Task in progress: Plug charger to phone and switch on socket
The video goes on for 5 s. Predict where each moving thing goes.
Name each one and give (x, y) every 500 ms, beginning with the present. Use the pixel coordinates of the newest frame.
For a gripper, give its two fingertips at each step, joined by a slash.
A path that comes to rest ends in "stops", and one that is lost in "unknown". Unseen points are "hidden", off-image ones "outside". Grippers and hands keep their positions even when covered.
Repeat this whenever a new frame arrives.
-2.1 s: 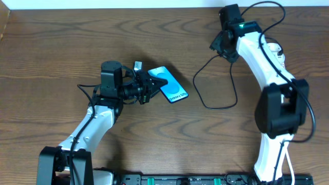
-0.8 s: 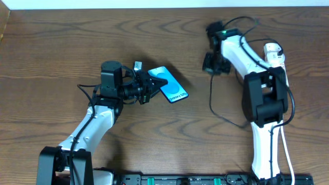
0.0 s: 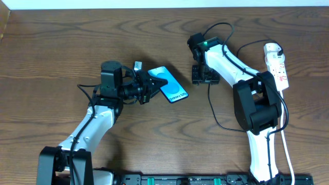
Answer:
blue-screen Galaxy phone: (168, 84) (168, 84) (169, 79) (179, 70) (183, 67) stops
robot's left gripper: (169, 82)/(169, 82) (168, 83)/(169, 82) (169, 76)/(169, 76) (177, 63)/(177, 62) (184, 68)/(184, 67) stops
robot's right gripper: (197, 84)/(209, 85) (206, 84)/(206, 84) (206, 89)/(206, 89) (225, 80)/(225, 80) (209, 115)/(209, 115) (201, 110)/(201, 110) (198, 110)/(198, 110) (198, 109)/(198, 109) (197, 108)/(197, 108) stops

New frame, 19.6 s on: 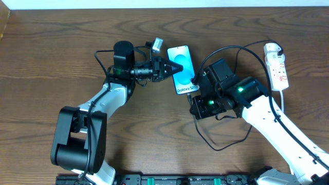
blue-screen Galaxy phone: (183, 70) (183, 70) (183, 70) (183, 70) (183, 69) (183, 69) (185, 69) (197, 70) (203, 63) (202, 73) (200, 76)
robot's left gripper: (184, 69)/(184, 69) (184, 70)/(184, 69) (184, 70)/(184, 69) (184, 70)/(184, 70) (184, 69)/(184, 69) (180, 64)/(180, 64) (186, 70)/(186, 70) (201, 70)/(202, 70) (209, 56)/(210, 56) (202, 72)/(203, 72) (201, 77)/(202, 77)
robot's right gripper: (193, 112)/(193, 112) (194, 112)/(194, 112) (193, 112)/(193, 112) (192, 111)/(192, 111) (190, 104)/(190, 104) (187, 96)/(187, 96) (207, 89)/(216, 87) (287, 96)/(319, 95) (303, 104)/outside (289, 95)/(324, 98) (276, 86)/(308, 89)

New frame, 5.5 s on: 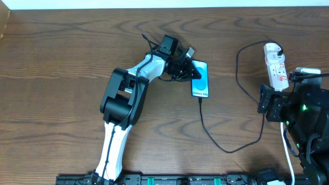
robot's left gripper: (198, 78)/(201, 77) (196, 77)/(206, 74) (193, 74)/(207, 71) (187, 73)/(203, 70) (173, 74)/(191, 70) (120, 75)/(141, 67) (116, 99)/(144, 100) (101, 137)/(132, 143) (80, 144)/(114, 148) (61, 170)/(99, 166) (59, 179)/(97, 175)
robot's right gripper: (271, 81)/(303, 84) (271, 79)/(303, 84) (271, 79)/(303, 84) (270, 80)/(303, 84) (260, 78)/(295, 82) (233, 79)/(262, 81) (222, 84)/(248, 86) (214, 81)/(233, 83) (230, 93)/(230, 93) (272, 84)/(272, 84) (307, 63)/(307, 63)

